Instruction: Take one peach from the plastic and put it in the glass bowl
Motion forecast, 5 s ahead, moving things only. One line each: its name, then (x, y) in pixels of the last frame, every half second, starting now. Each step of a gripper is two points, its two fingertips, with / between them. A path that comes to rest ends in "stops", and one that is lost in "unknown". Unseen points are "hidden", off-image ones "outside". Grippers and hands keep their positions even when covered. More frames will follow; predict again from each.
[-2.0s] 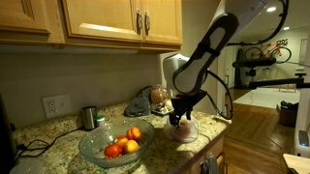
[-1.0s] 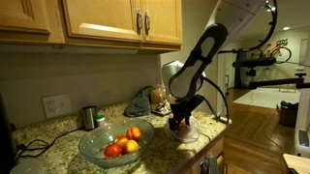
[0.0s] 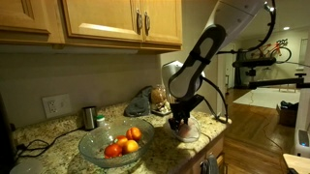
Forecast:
red-orange peach: (184, 130) (183, 129) (181, 127) (178, 123) (177, 121) (177, 119) (177, 117) (177, 115) (176, 112) (176, 111) (179, 116)
translucent plastic bag: (184, 129) (183, 128) (182, 126) (179, 124) (178, 123) (178, 122) (177, 122) (177, 121) (176, 119) (176, 119) (178, 123)
gripper: (186, 127)/(179, 134) (185, 126)/(178, 133) (182, 123)/(175, 130) (179, 118)/(172, 126) (178, 117)/(171, 124) (178, 115)/(171, 122) (178, 112)/(171, 120) (177, 109)/(170, 117) (177, 106)/(169, 114) (177, 104)/(169, 112) (179, 110)/(172, 118)

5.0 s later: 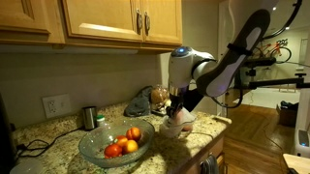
red-orange peach: (179, 116) (180, 121) (182, 126) (182, 130) (180, 129) stops
translucent plastic bag: (178, 123) (180, 125) stops
gripper: (179, 110)/(172, 118) (181, 114)/(174, 122) (183, 122)/(176, 130) (184, 124)/(175, 133) (182, 120)/(172, 131) (180, 118)/(171, 128) (178, 118)/(172, 126) (176, 121)/(174, 123) (177, 122)/(177, 123) (178, 120)/(178, 121) (177, 118)/(177, 118)

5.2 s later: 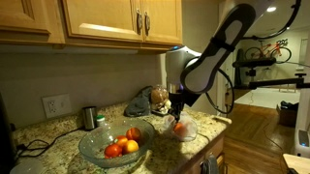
gripper: (177, 119)/(177, 119) (179, 120)/(179, 121) (180, 120)/(180, 121) (182, 120)/(180, 122) (182, 121)/(181, 123) (183, 119)/(178, 126) (183, 120)/(177, 126) (182, 117)/(176, 124) (184, 119)/(179, 126) (182, 119)/(177, 126) (180, 119)/(175, 126)

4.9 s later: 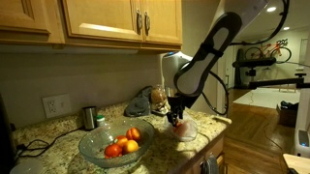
gripper: (180, 118)/(175, 126) (180, 119)/(175, 126) (180, 120)/(175, 127) (181, 123)/(176, 131) (181, 123)/(175, 131) (181, 123)/(176, 130) (181, 123)/(176, 130) (183, 125)/(177, 133) (183, 126)/(178, 133) (183, 125)/(177, 133) (181, 123)/(175, 130)

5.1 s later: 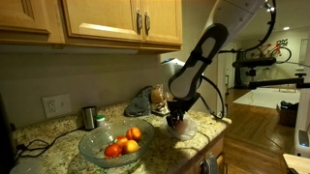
red-orange peach: (179, 126) (176, 121) (175, 117) (174, 113) (175, 111) (175, 109) (176, 107) (178, 108) (180, 111) (183, 122) (184, 127)
gripper: (181, 123)/(175, 130) (178, 118)/(173, 125) (177, 114)/(171, 121) (176, 111)/(171, 118) (176, 107)/(170, 114) (177, 106)/(171, 113) (178, 105)/(172, 112) (179, 105)/(174, 112) (182, 108)/(176, 115) (186, 120)/(180, 127) (187, 125)/(181, 133)

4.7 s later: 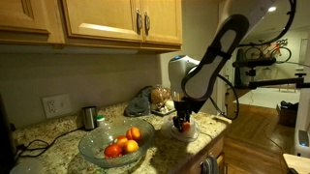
gripper: (187, 123)/(181, 131) (187, 123)/(180, 132) (185, 119)/(176, 129) (185, 119)/(177, 129) (184, 120)/(176, 130) (182, 121)/(174, 131) (182, 122)/(174, 132) (182, 124)/(174, 134) (182, 124)/(175, 134) (184, 124)/(176, 134) (186, 124)/(179, 134)

